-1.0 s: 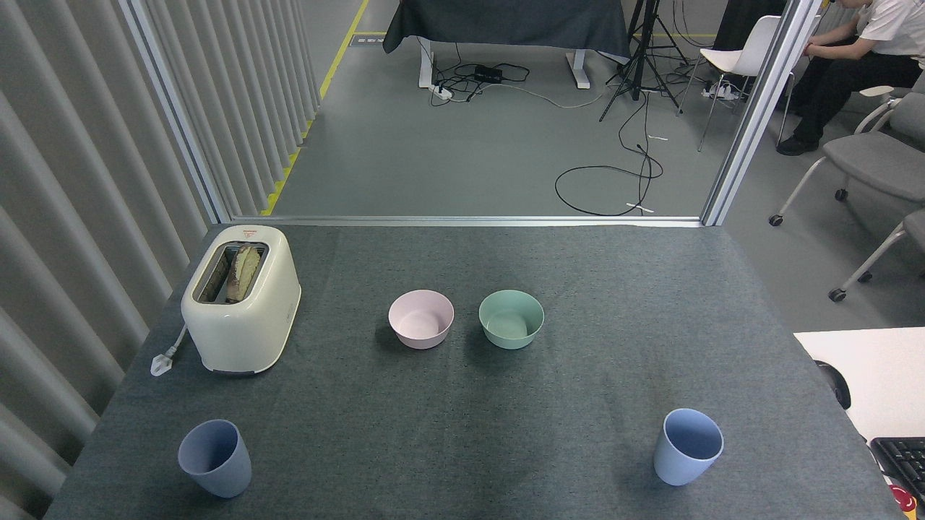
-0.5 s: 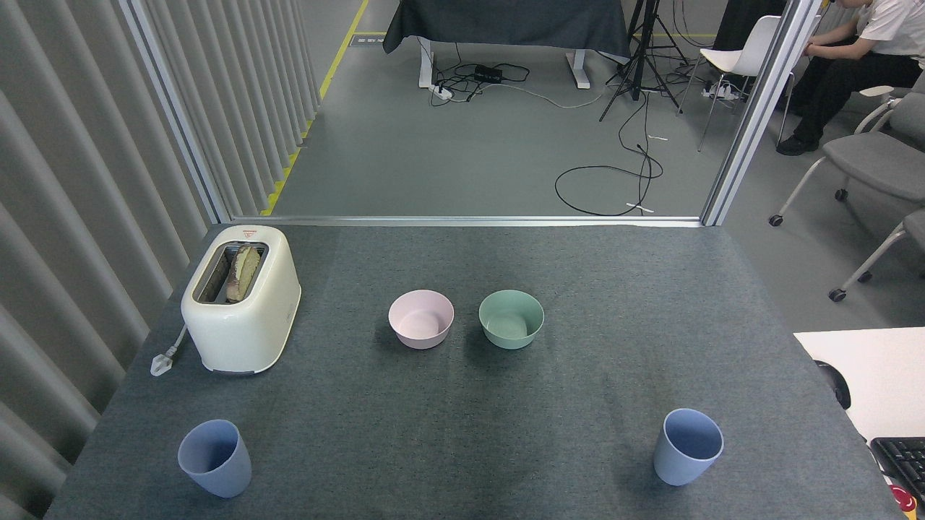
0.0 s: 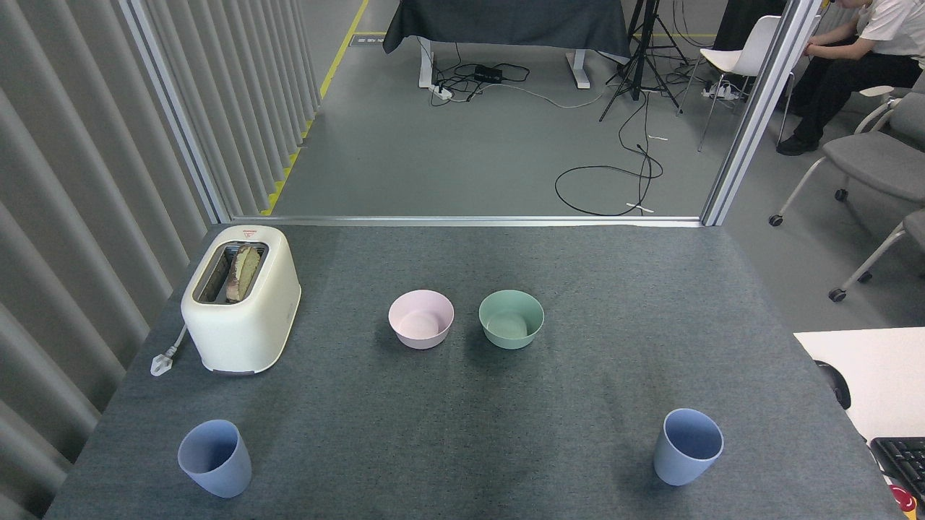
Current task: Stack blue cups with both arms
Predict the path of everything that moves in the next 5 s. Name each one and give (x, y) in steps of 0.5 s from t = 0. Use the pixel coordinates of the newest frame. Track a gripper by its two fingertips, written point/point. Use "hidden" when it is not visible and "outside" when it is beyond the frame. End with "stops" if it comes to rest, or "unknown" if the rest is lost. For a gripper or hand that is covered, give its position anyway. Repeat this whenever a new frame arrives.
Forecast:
blue cup: (215, 459) (215, 459) (215, 459) (215, 459) (222, 452) (384, 429) (442, 436) (442, 441) stops
left gripper: outside (184, 510)/(257, 495) (188, 486)/(259, 470) (186, 472)/(253, 454) (199, 465)/(255, 447) (357, 442)/(413, 437) (413, 441)/(467, 446) (412, 443)/(467, 448) (410, 443)/(470, 454) (409, 442)/(473, 461) outside

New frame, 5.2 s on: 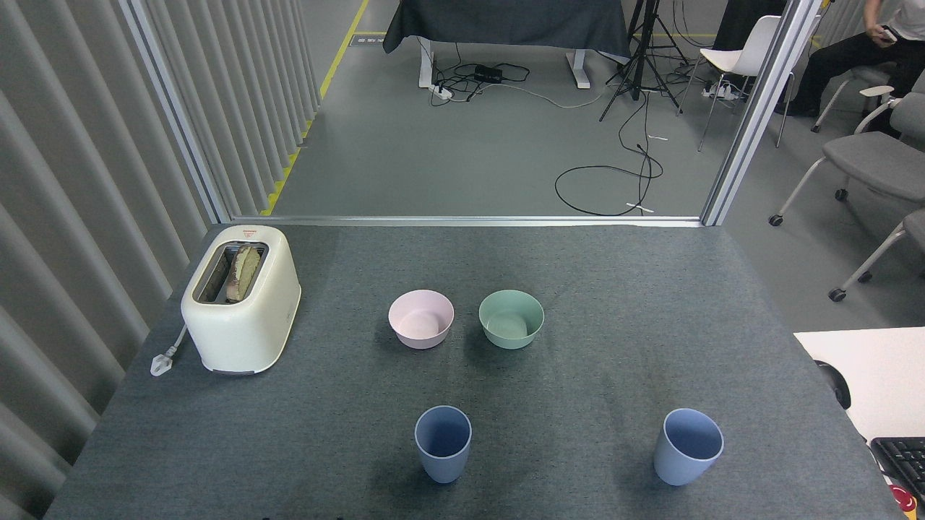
blue cup: (688, 446) (688, 446) (689, 446) (691, 442) (655, 414) (512, 356) (437, 396) (437, 406) (442, 420) stops
right gripper: outside (643, 482)/(711, 480) (651, 468)/(717, 466) (658, 443)/(721, 447) (623, 415)/(683, 421) (482, 365)/(541, 356) (408, 408)/(467, 392) (409, 419)/(467, 401) (405, 418)/(468, 391) (444, 387)/(512, 362) (539, 431)/(610, 418)

